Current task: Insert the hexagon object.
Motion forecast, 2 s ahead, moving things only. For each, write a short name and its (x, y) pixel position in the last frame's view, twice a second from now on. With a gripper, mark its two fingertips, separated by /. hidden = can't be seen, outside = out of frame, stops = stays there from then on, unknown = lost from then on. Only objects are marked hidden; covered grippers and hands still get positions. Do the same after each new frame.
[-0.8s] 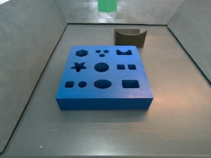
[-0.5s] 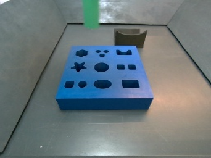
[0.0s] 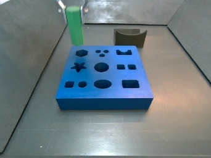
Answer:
green hexagonal peg: (75, 26) (79, 33) (80, 38) (78, 42) (80, 49)
robot gripper: (67, 24)/(83, 24) (71, 31)/(86, 31) (73, 36)/(87, 36) (70, 40)/(85, 40) (73, 47)/(87, 47)

